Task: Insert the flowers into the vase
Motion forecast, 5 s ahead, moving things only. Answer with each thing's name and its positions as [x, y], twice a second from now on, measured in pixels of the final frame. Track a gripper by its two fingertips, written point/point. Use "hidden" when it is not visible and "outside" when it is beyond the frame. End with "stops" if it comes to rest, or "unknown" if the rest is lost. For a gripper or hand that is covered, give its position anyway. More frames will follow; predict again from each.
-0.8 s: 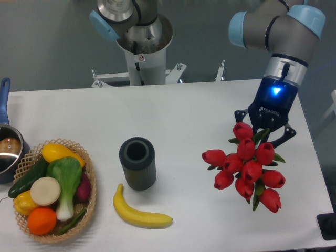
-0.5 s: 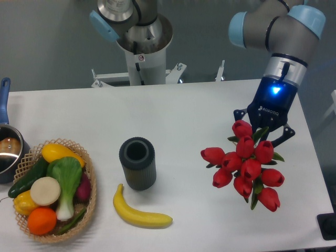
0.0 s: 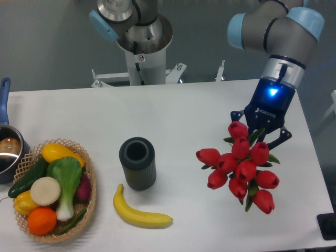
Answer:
red tulip bouquet: [242, 166] [193, 166] [157, 128] [125, 100] [115, 107] [121, 124] [125, 132] [130, 140] [132, 145] [135, 148] [135, 150]
gripper: [251, 163]/[242, 159] [208, 174]/[200, 169] [169, 155]/[162, 149] [135, 128]/[129, 122] [123, 134]/[118, 127] [129, 147]/[123, 140] [136, 153]/[130, 146] [136, 156]/[130, 149] [139, 158]/[132, 150] [143, 159]/[132, 147] [155, 160]/[133, 137]

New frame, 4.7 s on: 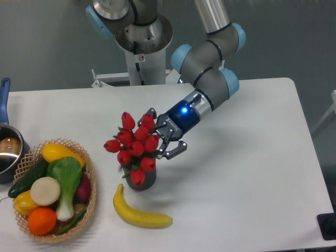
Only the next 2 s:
gripper: [150, 162]/[132, 141] [154, 155]/[132, 132] [179, 143]/[155, 124] [273, 115]/[240, 107] [324, 85]/[289, 83]

